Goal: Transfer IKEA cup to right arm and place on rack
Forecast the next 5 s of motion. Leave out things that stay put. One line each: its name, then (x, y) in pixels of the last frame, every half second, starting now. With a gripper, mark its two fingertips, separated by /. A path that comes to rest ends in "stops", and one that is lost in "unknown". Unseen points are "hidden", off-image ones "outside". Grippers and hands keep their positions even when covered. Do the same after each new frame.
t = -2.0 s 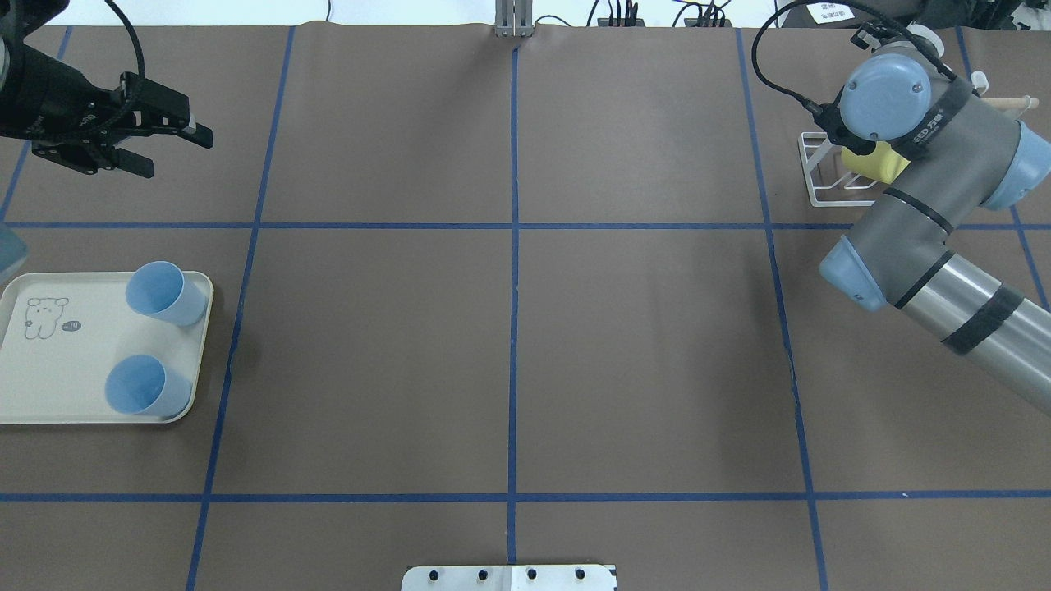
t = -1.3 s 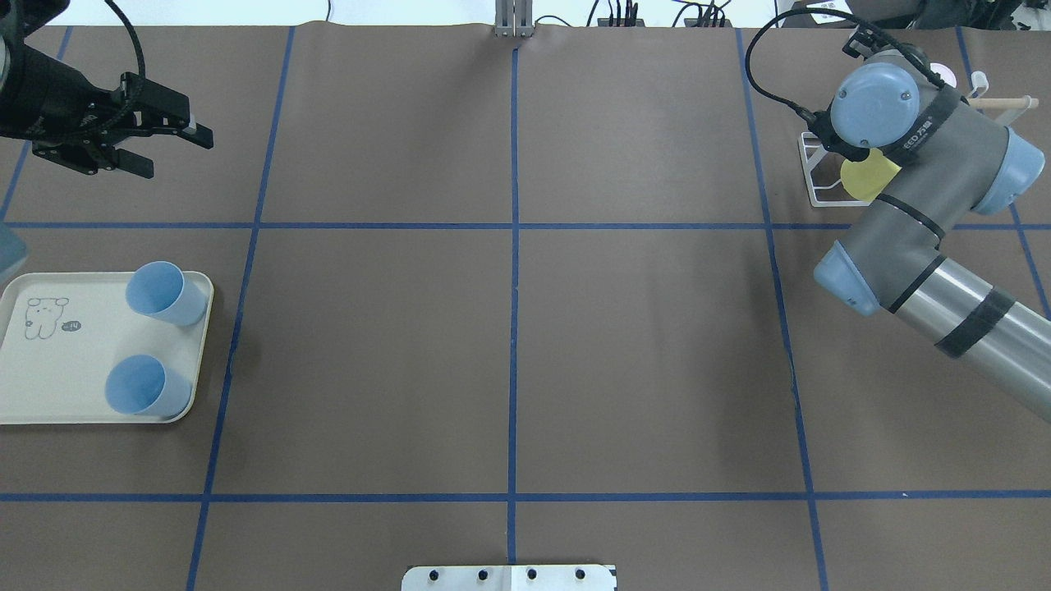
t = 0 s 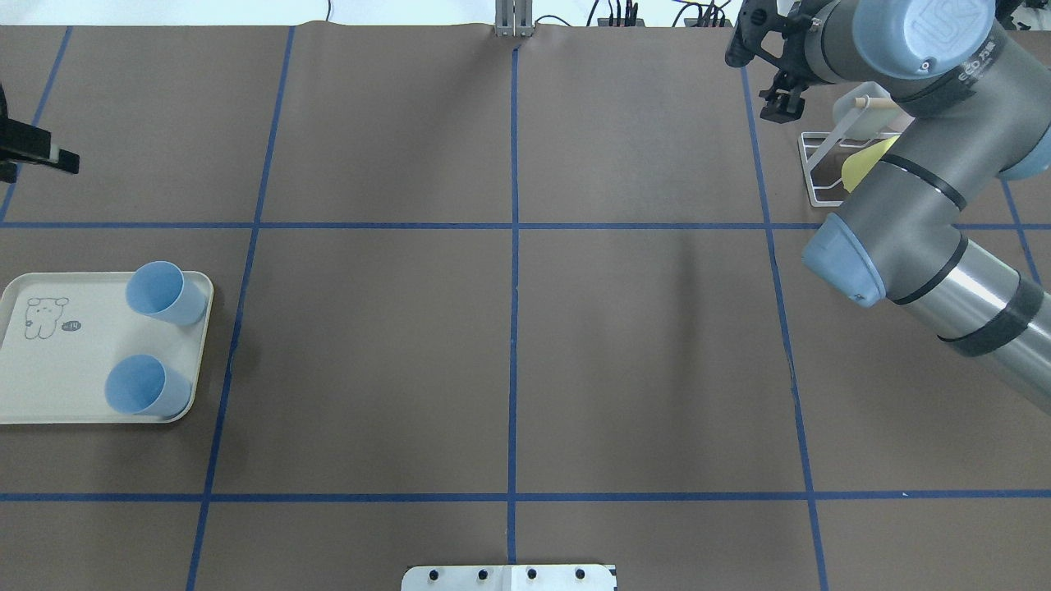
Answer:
light blue cup: (166, 294) (166, 294) (166, 294) (166, 294) (169, 295) (163, 282) (149, 255) (192, 188) (270, 120) (337, 91) (391, 93)
robot's left gripper: (14, 175)/(72, 167) outside/(32, 234) (60, 282)/(127, 279) (103, 292)/(161, 288) (127, 294)/(153, 292) (142, 297)/(144, 297) (120, 266)/(122, 266) (155, 199)/(157, 198) (243, 139)/(244, 137) (308, 106)/(309, 104) (363, 128)/(364, 125)
robot's right gripper: (763, 97)/(789, 26) (693, 130)/(744, 77) (668, 165)/(717, 117) (666, 166)/(715, 119) (666, 166)/(715, 119) (665, 166)/(714, 119) (655, 171)/(703, 124) (607, 173)/(655, 123) (545, 166)/(590, 109) (481, 176)/(520, 112) (459, 190)/(494, 121)

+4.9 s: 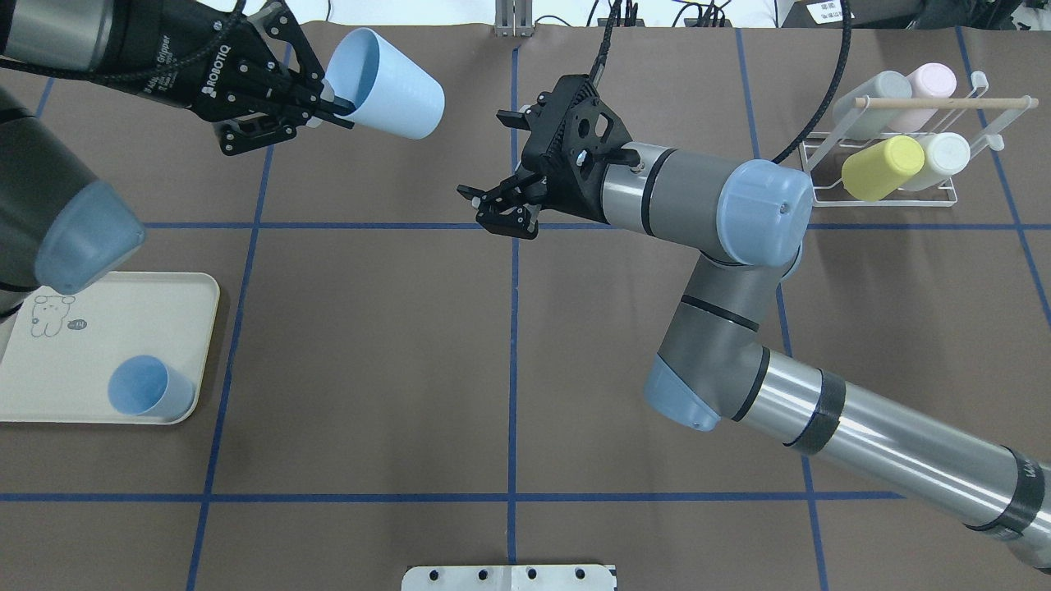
light blue cup: (384, 85) (415, 122) (429, 126) (441, 125) (443, 125) (440, 129) (501, 95) (564, 59) (713, 38) (933, 53) (1005, 80)
robot's left gripper: (353, 118)/(355, 116) (384, 152)/(385, 150) (400, 155)/(402, 153) (409, 153)/(410, 151) (410, 152)/(411, 150) (408, 156)/(418, 142) (361, 159)/(407, 89) (292, 175)/(339, 118) (248, 186)/(296, 141) stops
robot's right gripper: (462, 190)/(497, 122) (452, 187)/(483, 111) (448, 186)/(476, 106) (440, 186)/(470, 105) (432, 182)/(463, 108) (437, 179)/(463, 119) (451, 172)/(476, 116) (526, 118)/(552, 63) (731, 74)/(749, 15) (963, 79)/(962, 22) outside

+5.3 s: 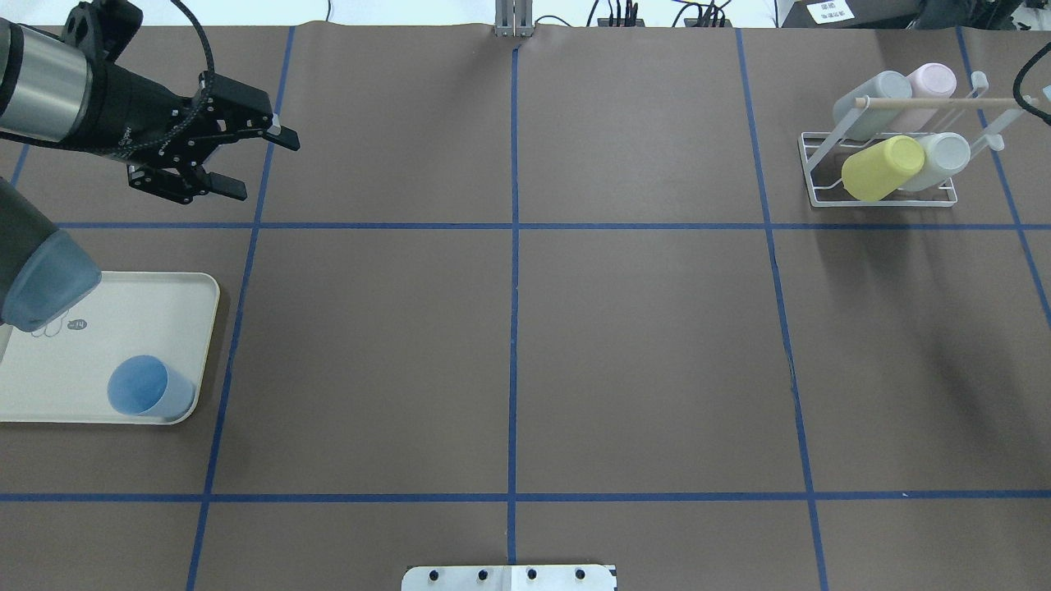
light blue cup: hidden hidden (1038, 135) (1019, 135) (1007, 138) (988, 159) (982, 166) hidden hidden hidden hidden
robot's left gripper: (248, 189)/(295, 144) (247, 189)/(295, 144) (247, 189)/(295, 144) (248, 189)/(296, 145) (248, 189)/(296, 145) (247, 190)/(295, 145) (229, 185)/(277, 142) (107, 196)/(157, 174) (15, 236)/(71, 227) (47, 301)/(103, 297) (75, 344)/(131, 343)
robot's right gripper: outside outside outside outside/(1036, 91) outside/(1026, 91) outside/(1012, 88) (1041, 107)/(984, 68) (954, 144)/(938, 82) (869, 178)/(900, 110) (788, 199)/(835, 150) (751, 208)/(801, 161)

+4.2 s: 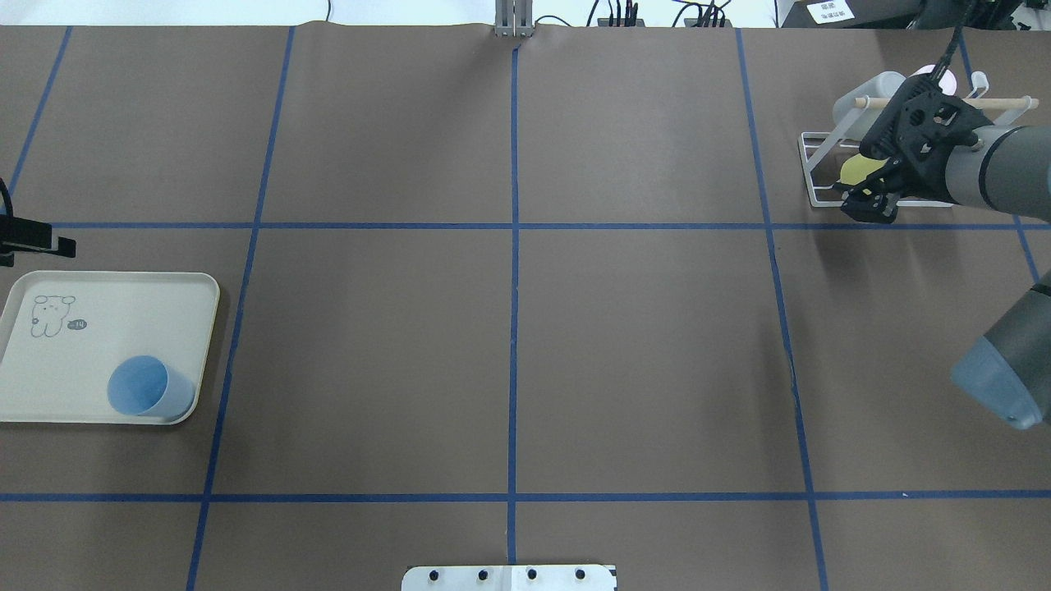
light blue cup: (151, 387) (151, 387) (151, 387) (151, 387) (152, 384) (153, 361) (159, 292) (253, 211) (347, 129) (393, 129) (432, 139)
robot's left gripper: (17, 260)/(74, 252) (65, 323)/(121, 320) (78, 354)/(133, 353) (100, 372)/(135, 374) (118, 377)/(125, 377) (113, 359)/(114, 359) (121, 287)/(123, 287) (229, 199)/(230, 198) (306, 143)/(307, 142) (382, 147)/(383, 145) (408, 161)/(409, 159)
robot's right gripper: (836, 187)/(878, 128) (766, 207)/(814, 160) (749, 208)/(799, 161) (748, 210)/(798, 162) (746, 212)/(795, 165) (740, 213)/(789, 165) (706, 206)/(754, 157) (640, 187)/(684, 139) (571, 176)/(611, 120) (505, 205)/(543, 136) (482, 228)/(514, 151)

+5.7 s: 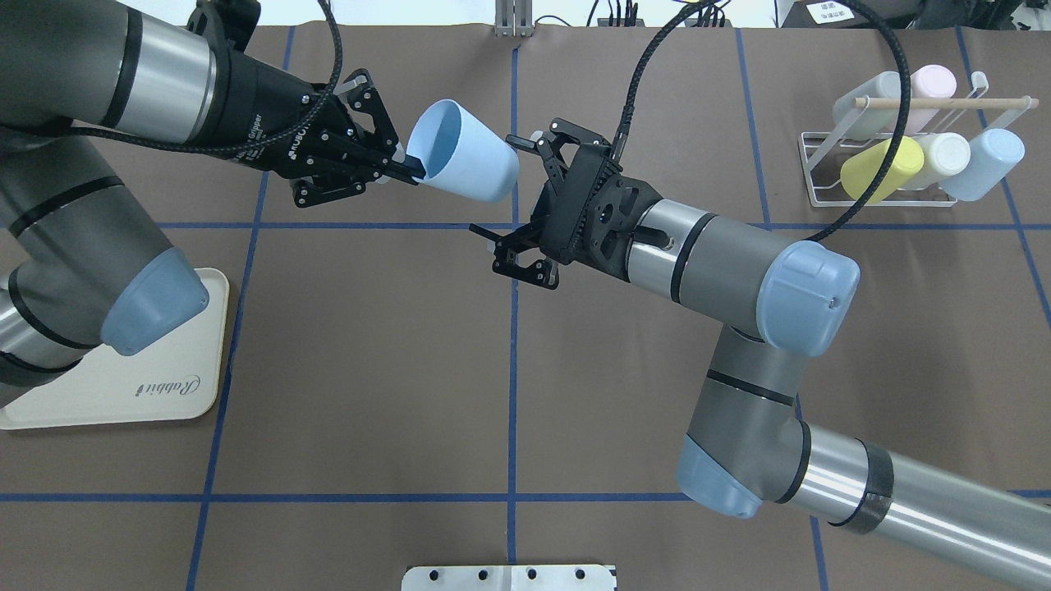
light blue cup: (461, 153) (472, 156) (480, 159) (484, 158) (494, 155) (551, 122) (645, 96) (785, 80) (897, 56) (1005, 33) (1024, 25)
robot's left gripper: (419, 172)/(420, 171) (429, 175)/(430, 173) (438, 172)/(440, 171) (430, 183)/(449, 159) (394, 194)/(444, 128) (320, 199)/(369, 150) (253, 207)/(303, 171) (245, 212)/(295, 177) stops
robot's right gripper: (475, 226)/(507, 146) (476, 223)/(507, 143) (476, 212)/(504, 143) (481, 201)/(507, 143) (491, 199)/(517, 143) (536, 170)/(565, 118) (646, 150)/(667, 95) (822, 111)/(824, 54) (985, 56)/(957, 10) outside outside

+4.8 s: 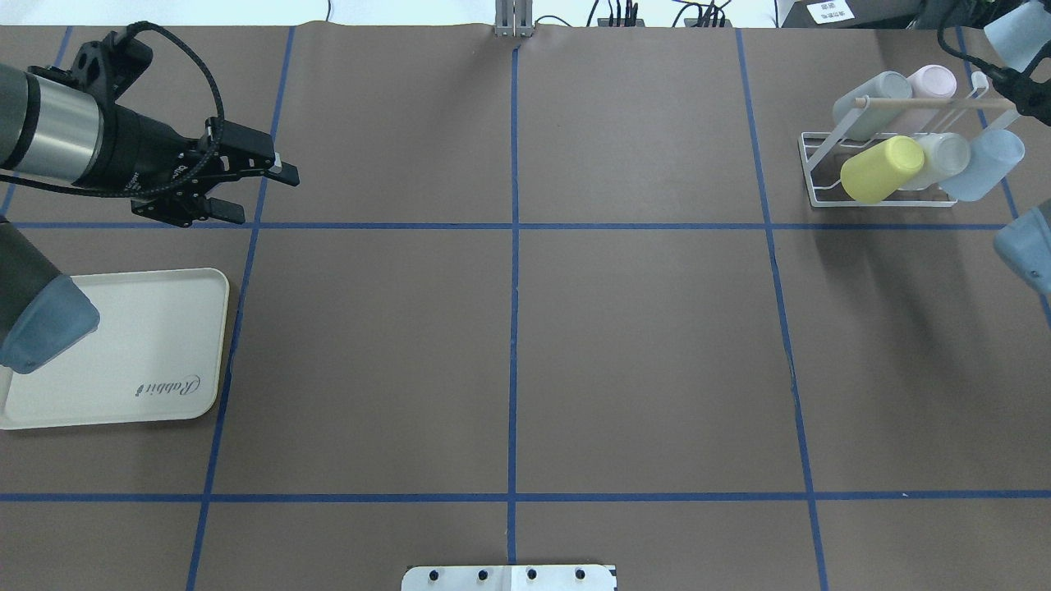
light blue cup: (1021, 33) (1023, 23) (1004, 41) (991, 61) (987, 68) (980, 76) (970, 86) (961, 95) stops
robot's left gripper: (246, 212)/(295, 178) (246, 212)/(295, 178) (246, 212)/(295, 178) (246, 212)/(295, 177) (246, 213)/(296, 178) (247, 213)/(296, 178) (247, 213)/(296, 178) (247, 213)/(296, 178) (246, 212)/(295, 177) (232, 193)/(281, 157) (162, 158)/(219, 135)
robot's right gripper: outside outside outside outside/(1006, 15) outside/(1005, 23) (1044, 46)/(999, 28) (1045, 48)/(996, 29) (1047, 45)/(986, 18) (1023, 43)/outside (997, 88)/(999, 19) (960, 115)/(1003, 47)

